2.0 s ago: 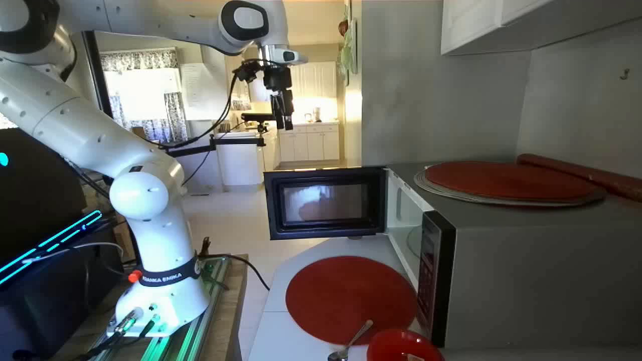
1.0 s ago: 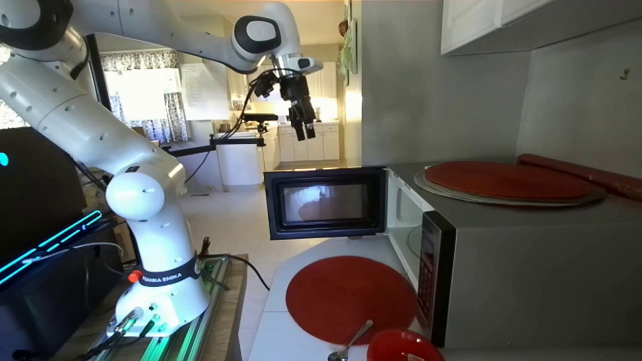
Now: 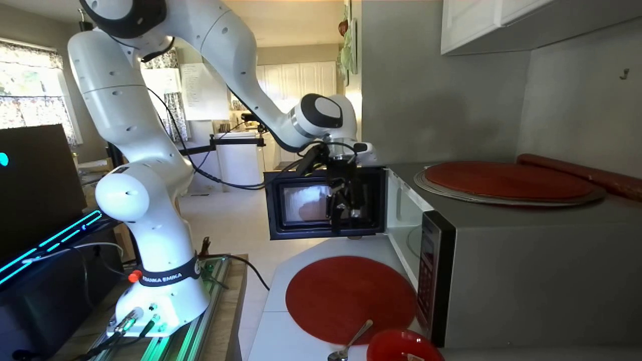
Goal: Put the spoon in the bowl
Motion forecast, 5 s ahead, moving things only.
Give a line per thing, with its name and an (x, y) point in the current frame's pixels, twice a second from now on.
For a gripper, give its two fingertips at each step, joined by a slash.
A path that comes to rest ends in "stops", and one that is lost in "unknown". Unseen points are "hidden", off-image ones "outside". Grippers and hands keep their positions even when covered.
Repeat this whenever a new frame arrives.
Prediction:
gripper: (355, 228)/(339, 234) (356, 230)/(339, 236) (374, 271)/(352, 267) (374, 292)/(348, 284) (358, 309)/(329, 297) (357, 308)/(328, 296) (357, 302)/(328, 287) (365, 317)/(337, 299) (366, 333)/(339, 314) (368, 334)/(341, 315) (367, 335)/(345, 319)

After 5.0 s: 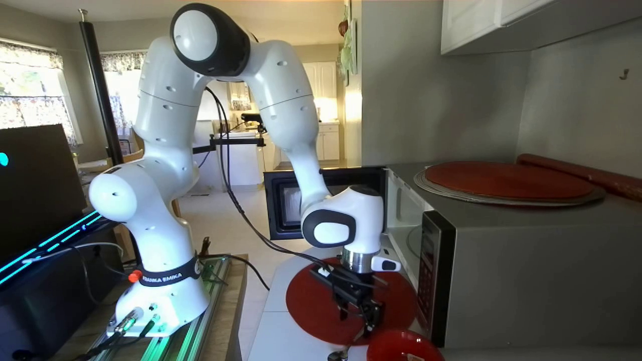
metal spoon: (348, 345) (348, 345) (347, 343) (347, 341) (346, 339) stops
gripper: (367, 335)/(345, 319) (368, 335)/(348, 321) (369, 333)/(352, 321) (366, 330)/(360, 326) (366, 329)/(361, 326) (367, 314)/(363, 312) (363, 290)/(358, 288) (366, 303)/(350, 296) (373, 316)/(341, 300) (362, 335)/(342, 324) (352, 334)/(349, 332)

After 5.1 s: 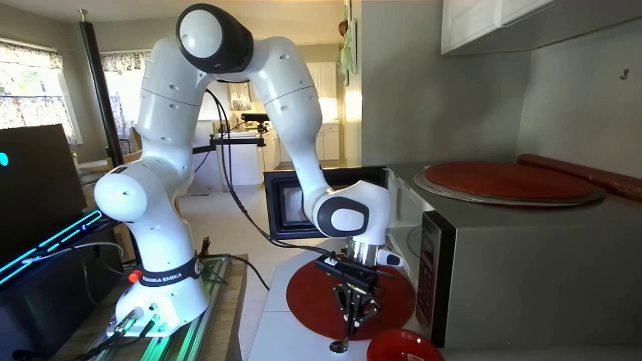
metal spoon: (349, 335) (349, 335) (350, 331) (359, 313) (370, 297) (372, 295) (372, 297) (371, 304) (372, 309) (368, 315) (364, 321)
gripper: (353, 333)/(350, 332) (356, 337)/(348, 332) (354, 335)/(351, 334) (362, 313)/(359, 312) (370, 294)/(367, 294) (373, 295)/(370, 295) (373, 297)/(370, 296) (373, 303)/(370, 303) (374, 308)/(371, 307) (374, 317)/(371, 316) (360, 334)/(356, 333)

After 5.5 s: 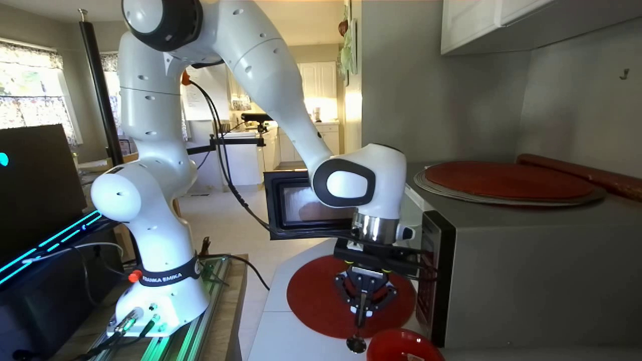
metal spoon: (359, 327) (369, 331) (380, 334) (392, 327) (402, 326) (415, 328) (428, 331) (433, 346) (429, 355) stops
gripper: (362, 326)/(359, 325) (373, 328)/(369, 327) (383, 335)/(380, 333) (394, 328)/(392, 325) (409, 330)/(408, 328) (412, 327)/(410, 324) (430, 330)/(429, 328) (436, 352)/(435, 349) (437, 360)/(432, 349) outside/(431, 329) (437, 349)/(413, 308)

